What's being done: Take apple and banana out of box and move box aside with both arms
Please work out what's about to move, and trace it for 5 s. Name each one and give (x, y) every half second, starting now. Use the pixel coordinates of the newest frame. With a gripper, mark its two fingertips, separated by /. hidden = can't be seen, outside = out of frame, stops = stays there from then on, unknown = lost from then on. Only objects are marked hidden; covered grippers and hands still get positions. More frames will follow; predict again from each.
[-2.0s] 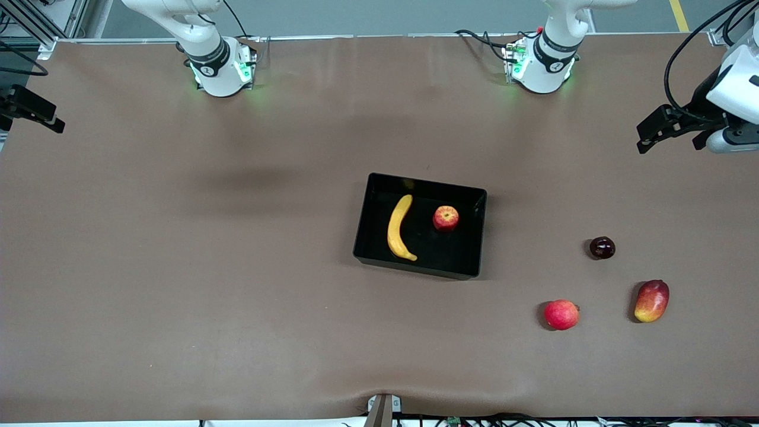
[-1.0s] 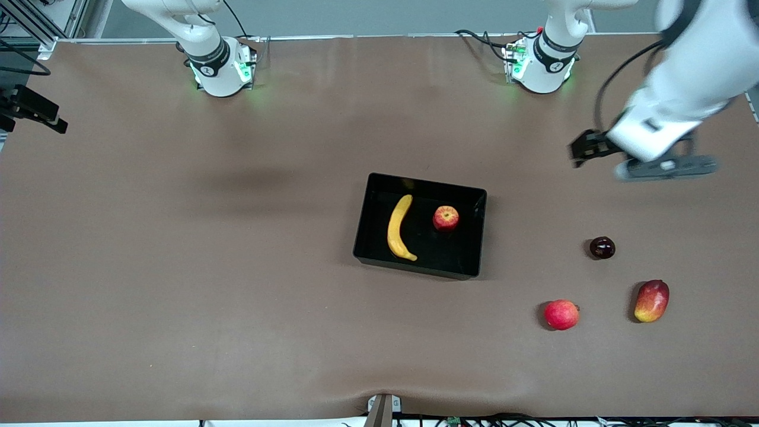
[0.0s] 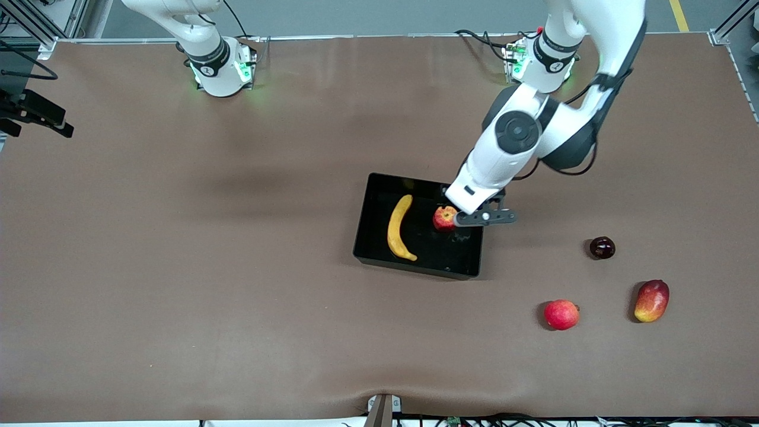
red-yellow apple: (446, 218) (446, 218) hidden hidden hidden (477, 246) (549, 269) (566, 274) (579, 277) (584, 279) (585, 279)
robot's left gripper: (443, 206)/(478, 205) (430, 216)/(461, 213) (432, 218)/(462, 215) (431, 216)/(454, 213) (437, 225)/(460, 221) (460, 235)/(486, 232) (537, 260)/(565, 260) (561, 265)/(586, 266) (569, 273)/(593, 271) (572, 275)/(599, 273) (567, 270)/(601, 270)
robot's right gripper: (21, 132)/(70, 133) (19, 136)/(68, 138) (25, 142)/(73, 143) stops

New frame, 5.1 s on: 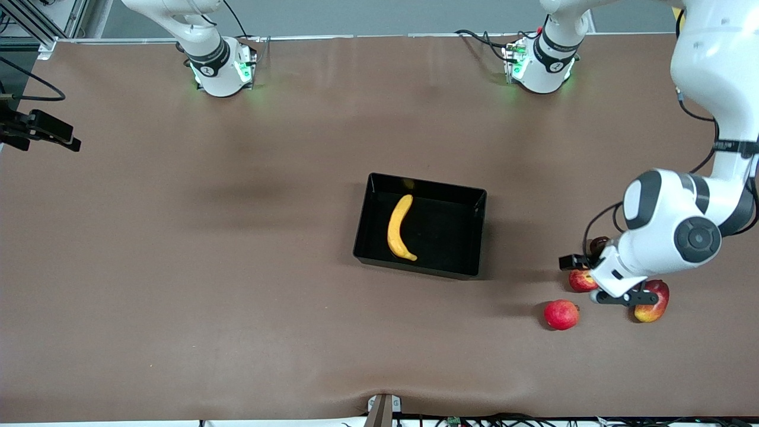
yellow banana: (398, 228) (398, 228) (398, 228) (398, 228) (400, 230) (404, 233) (430, 245) (506, 276) (586, 296) (608, 307) (611, 314)
robot's left gripper: (564, 267)/(599, 267) (489, 238)/(526, 237) (407, 216)/(440, 216) (381, 216)/(412, 219) (386, 217)/(406, 220) (390, 224)/(402, 225) (408, 228)/(422, 229) (496, 259)/(510, 262) (580, 274)/(594, 281) (613, 286)/(625, 295) (604, 294)/(616, 301)
robot's right gripper: (30, 146)/(77, 147) (30, 146)/(77, 147) (30, 146)/(77, 147) (31, 147)/(78, 147) (45, 156)/(90, 155) (44, 154)/(89, 154) (83, 162)/(122, 157) (185, 188)/(223, 187) (282, 209)/(318, 210) (334, 212)/(367, 215) (352, 217)/(371, 218)

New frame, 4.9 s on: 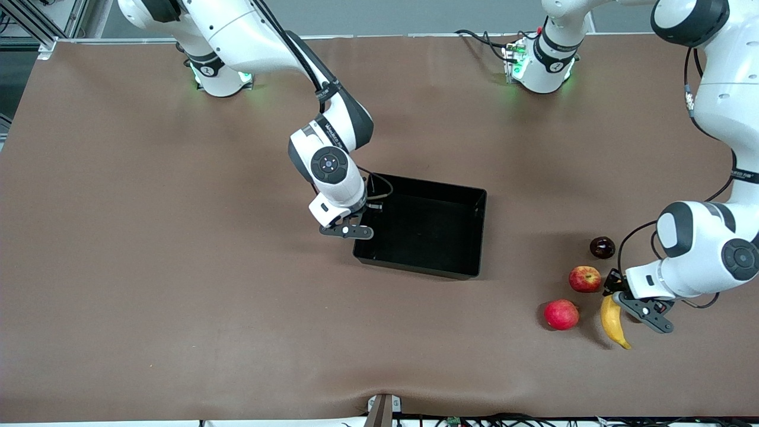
black box: (421, 225) (418, 224) (377, 229) (287, 228) (205, 227) (167, 235) stops
robot's left gripper: (607, 294)/(618, 302) (602, 293)/(613, 300) (600, 290)/(629, 308) (623, 287)/(658, 306) (636, 269)/(677, 282) (638, 255)/(682, 259) (650, 244)/(698, 246) (667, 229)/(721, 229) (644, 193)/(697, 195) (651, 186)/(705, 183) (659, 180)/(716, 176)
robot's right gripper: (350, 216)/(373, 218) (360, 219)/(362, 219) (319, 225)/(321, 225) (225, 226)/(227, 226) (129, 226)/(131, 226) (109, 235)/(111, 235) (105, 233)/(117, 233) (63, 254)/(96, 251) (69, 273)/(110, 264) (69, 215)/(113, 209) (45, 139)/(92, 134)

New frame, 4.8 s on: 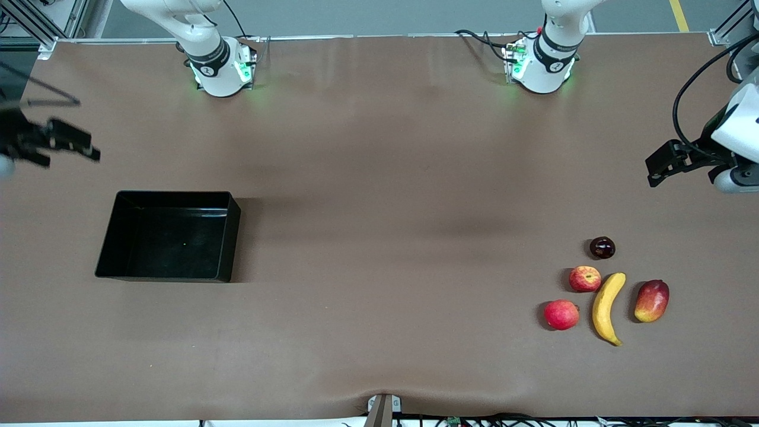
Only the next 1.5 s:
robot's left gripper: (652, 183)/(708, 180) (667, 163)/(725, 158) (655, 145)/(710, 142) (644, 137)/(698, 135)
robot's right gripper: (51, 165)/(98, 159) (30, 119)/(78, 116) (24, 121)/(75, 119) (22, 123)/(73, 122)

